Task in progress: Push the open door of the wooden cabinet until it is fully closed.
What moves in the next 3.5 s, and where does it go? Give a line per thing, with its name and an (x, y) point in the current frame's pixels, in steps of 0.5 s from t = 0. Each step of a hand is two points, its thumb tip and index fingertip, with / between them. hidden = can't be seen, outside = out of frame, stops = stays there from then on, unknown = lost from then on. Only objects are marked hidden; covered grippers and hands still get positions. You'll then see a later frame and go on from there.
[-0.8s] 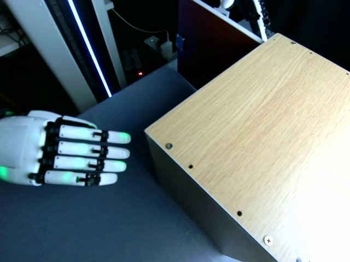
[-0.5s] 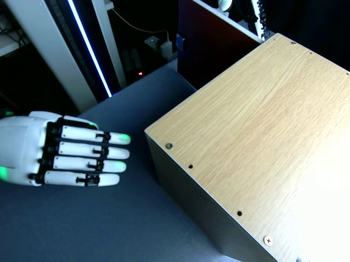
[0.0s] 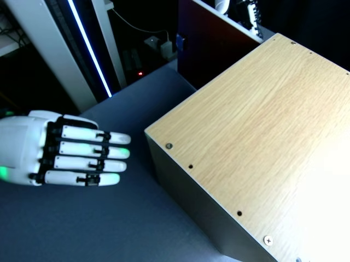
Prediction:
red-brown cabinet door: (211, 57) (210, 57) (205, 61) (197, 68) (191, 78) (189, 83) hidden hidden
right robot hand: (219, 13)/(255, 46) (213, 15)/(245, 45) (206, 19)/(237, 46) (197, 26)/(227, 51) (188, 33)/(217, 59) (187, 43)/(215, 65) (193, 47)/(220, 66) (192, 30)/(214, 62)

